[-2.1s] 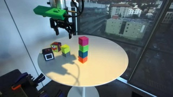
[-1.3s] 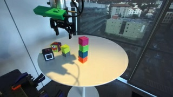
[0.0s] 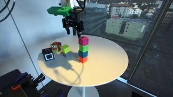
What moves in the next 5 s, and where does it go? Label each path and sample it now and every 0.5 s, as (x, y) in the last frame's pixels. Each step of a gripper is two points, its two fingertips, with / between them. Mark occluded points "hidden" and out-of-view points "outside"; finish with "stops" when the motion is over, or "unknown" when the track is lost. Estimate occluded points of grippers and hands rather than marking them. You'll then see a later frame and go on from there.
magenta cube: (84, 41) (84, 41) (84, 41) (84, 41) (84, 41) (83, 41) (82, 38) (80, 35) (74, 37) (69, 39) (66, 40)
gripper: (79, 37)/(69, 35) (81, 38)/(72, 36) (84, 39)/(75, 37) (85, 40)/(77, 38) (85, 41)/(77, 38) (84, 42)/(79, 40) (83, 39)/(77, 38) (80, 36)/(75, 34) (74, 39)/(69, 37) (70, 41)/(64, 40) (67, 41)/(62, 40)

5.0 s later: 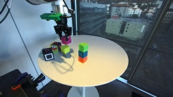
magenta cube: (66, 40) (64, 40) (64, 41) (64, 42) stops
gripper: (67, 41)/(62, 40) (65, 41)/(60, 40) (65, 42)/(60, 41) (65, 44)/(61, 42) (65, 44)/(60, 43) (67, 43)/(59, 42) (67, 40)/(60, 38) (71, 39)/(64, 37) (75, 39)/(68, 37) (80, 41)/(73, 39) (84, 43)/(77, 41)

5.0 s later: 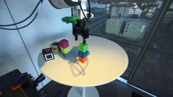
green cube: (84, 47) (84, 47) (84, 47) (83, 46) (83, 45) (81, 42) (77, 39) (73, 37) (69, 36) (65, 36) (63, 37)
gripper: (84, 43)/(77, 41) (86, 45)/(79, 42) (87, 47)/(79, 43) (86, 48)/(80, 45) (85, 47)/(81, 45) (83, 42)/(79, 41) (79, 38)/(74, 37) (74, 36)/(69, 35) (71, 36)/(66, 35) (68, 36)/(63, 36) (65, 37)/(61, 36)

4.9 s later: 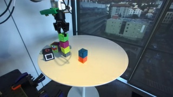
gripper: (65, 37)/(61, 36) (65, 37)/(60, 37) (65, 38)/(60, 37) (65, 38)/(60, 38) (66, 37)/(59, 36) (66, 37)/(59, 36) (65, 36)/(58, 34) (65, 34)/(58, 33) (66, 34)/(59, 32) (69, 35)/(62, 33) (73, 38)/(66, 35)

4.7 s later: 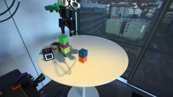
gripper: (71, 36)/(64, 34) (76, 39)/(69, 37) (82, 43)/(75, 40) (88, 47)/(80, 43) (89, 50)/(81, 47) (88, 51)/(80, 47) (88, 50)/(80, 47) (87, 52)/(79, 49) (86, 53)/(78, 50) (86, 54)/(79, 51) (85, 54)/(80, 52)

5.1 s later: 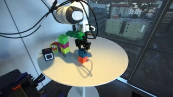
blue cube: (83, 53) (82, 49) (81, 45) (79, 41) (74, 37) (70, 32) (63, 32) (56, 33) (51, 34) (49, 35) (49, 35)
gripper: (85, 54)/(80, 52) (85, 51)/(80, 49) (84, 47)/(79, 45) (82, 42)/(77, 40) (78, 37)/(73, 36) (73, 33)/(67, 32) (65, 32)/(59, 31) (59, 33)/(52, 32) (53, 35)/(47, 34) (52, 35)/(45, 35) (52, 36)/(45, 35)

